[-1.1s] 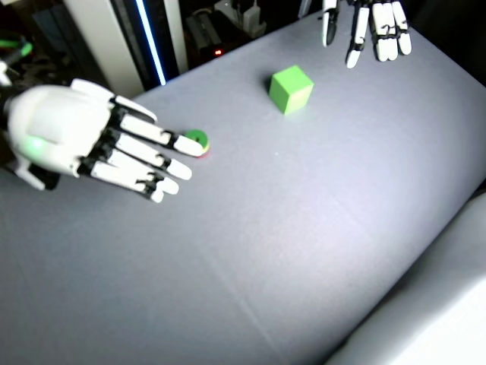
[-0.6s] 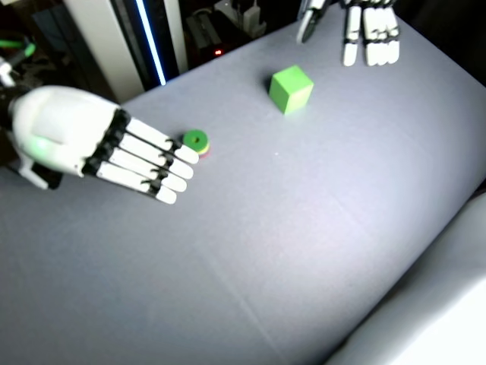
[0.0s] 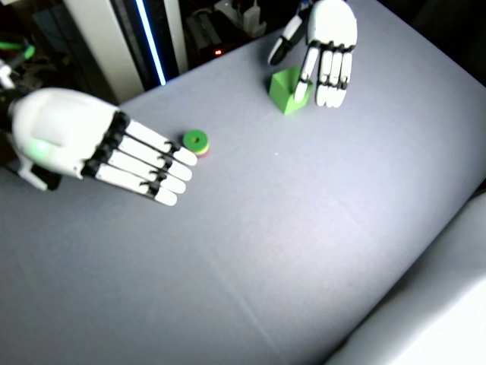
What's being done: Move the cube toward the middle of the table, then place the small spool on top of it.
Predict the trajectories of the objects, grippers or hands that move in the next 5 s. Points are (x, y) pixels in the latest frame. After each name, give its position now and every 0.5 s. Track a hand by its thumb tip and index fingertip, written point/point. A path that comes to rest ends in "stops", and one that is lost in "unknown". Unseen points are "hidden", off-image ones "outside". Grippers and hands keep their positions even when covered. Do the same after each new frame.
green cube: (291, 90) (295, 90) (308, 109) (299, 123) (290, 138) stops
left robot hand: (140, 141)/(195, 161) (139, 142)/(194, 163) (141, 141)/(196, 162) (141, 143)/(196, 164) (141, 145)/(195, 165) (156, 142)/(206, 151) (180, 138)/(220, 126) (194, 139)/(228, 126) (206, 141)/(234, 132) (217, 143)/(240, 138) (246, 137)/(269, 133)
right robot hand: (272, 63)/(298, 100) (294, 73)/(303, 108) (308, 89)/(320, 128) (293, 105)/(310, 146) (279, 121)/(300, 164) (282, 100)/(315, 133) (298, 61)/(347, 77) (303, 53)/(356, 64) (304, 52)/(359, 62) stops

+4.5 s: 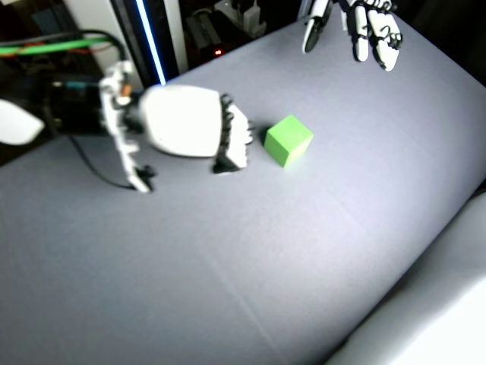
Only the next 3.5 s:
left robot hand: (217, 143)/(240, 138) (246, 137)/(269, 133) (275, 130)/(298, 129) (291, 125)/(313, 125) (293, 123)/(315, 122) (293, 121)/(315, 121) (292, 122)/(319, 122) (287, 119)/(329, 118)

